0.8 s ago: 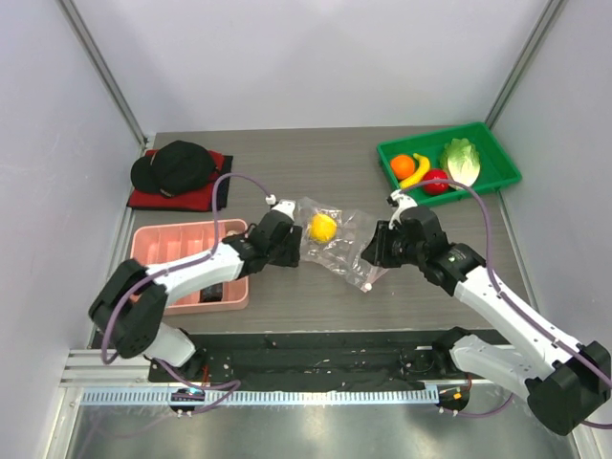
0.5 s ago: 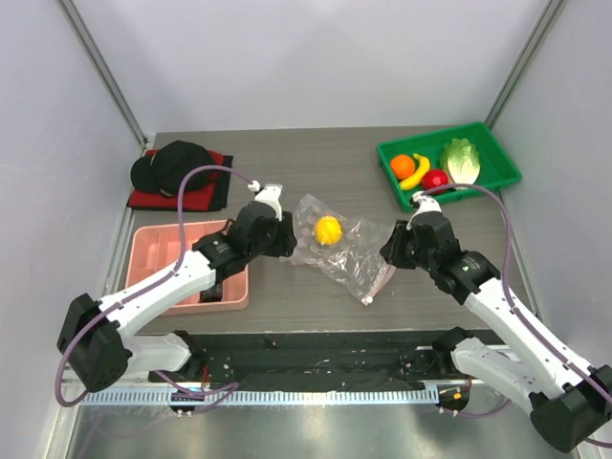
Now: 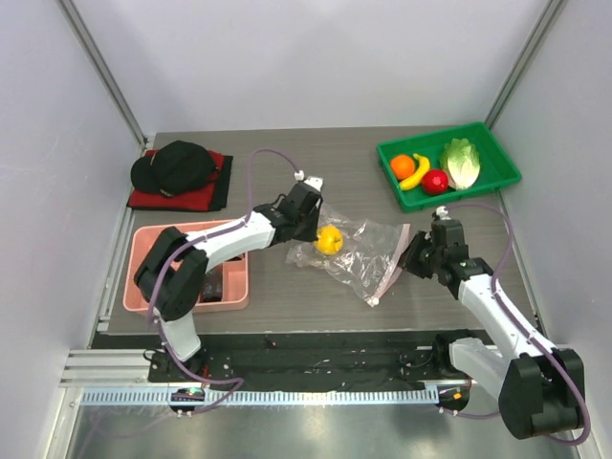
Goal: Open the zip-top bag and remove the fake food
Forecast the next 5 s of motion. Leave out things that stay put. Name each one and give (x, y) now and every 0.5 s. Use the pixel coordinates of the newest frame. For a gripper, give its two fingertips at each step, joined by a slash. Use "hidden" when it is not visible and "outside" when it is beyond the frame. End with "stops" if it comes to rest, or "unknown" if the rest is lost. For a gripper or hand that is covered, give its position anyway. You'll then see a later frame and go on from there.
clear zip-top bag: (352, 252) (353, 251) (349, 246) (347, 240) (346, 235) (347, 232) (347, 229) (348, 230) (347, 232) (350, 236) (352, 240)
round yellow fake fruit: (329, 240) (339, 237) (339, 237) (343, 231) (344, 230) (347, 230) (351, 224) (352, 226) (355, 231) (360, 239) (358, 245)
robot's left gripper: (313, 233)/(315, 233) (316, 240)/(317, 241) (318, 237)/(319, 238) (328, 232)/(330, 232) (320, 221)/(321, 221) (332, 222)/(333, 222) (337, 220)/(337, 220) (315, 229)/(325, 230) (314, 232)/(328, 235) (332, 246)/(339, 249) (329, 246)/(331, 246)
robot's right gripper: (395, 262)/(399, 264) (369, 253)/(376, 257) (355, 245)/(365, 251) (344, 238)/(358, 246) (345, 233)/(360, 240) (344, 230)/(361, 237) (342, 224)/(359, 230) (344, 225)/(357, 229) (348, 233)/(367, 238) (351, 242)/(374, 244) (348, 247)/(369, 248)

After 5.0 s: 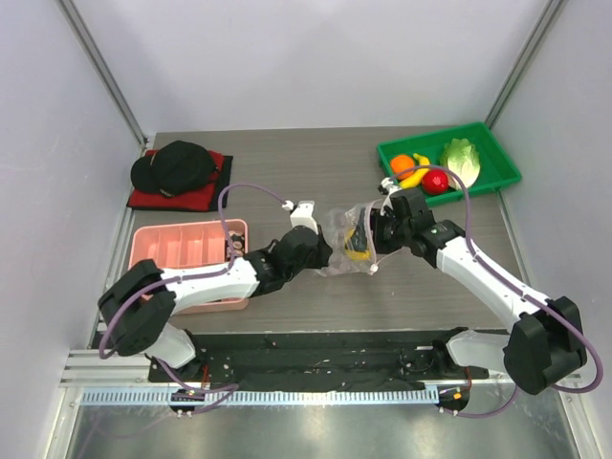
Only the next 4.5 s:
clear zip-top bag: (352, 240) (356, 237) (363, 238) (360, 242) (349, 239) (314, 225) stops
round yellow fake fruit: (358, 245) (360, 244) (373, 236) (384, 236) (381, 237) (380, 236) (433, 214) (436, 159) (433, 145) (431, 148)
robot's left gripper: (328, 247)/(330, 247) (336, 255)/(337, 255) (339, 245)/(339, 245) (321, 253)/(332, 253) (341, 237)/(362, 244) (346, 229)/(368, 238) (330, 244)/(354, 257) (323, 280)/(346, 297) (306, 282)/(329, 298) (292, 289)/(316, 302)
robot's right gripper: (349, 247)/(370, 248) (346, 247)/(367, 249) (360, 233)/(384, 236) (373, 237)/(398, 238) (369, 238)/(393, 239) (369, 237)/(393, 238) (425, 211)/(449, 223) (426, 149)/(447, 161) (425, 145)/(453, 158) (351, 227)/(384, 228)

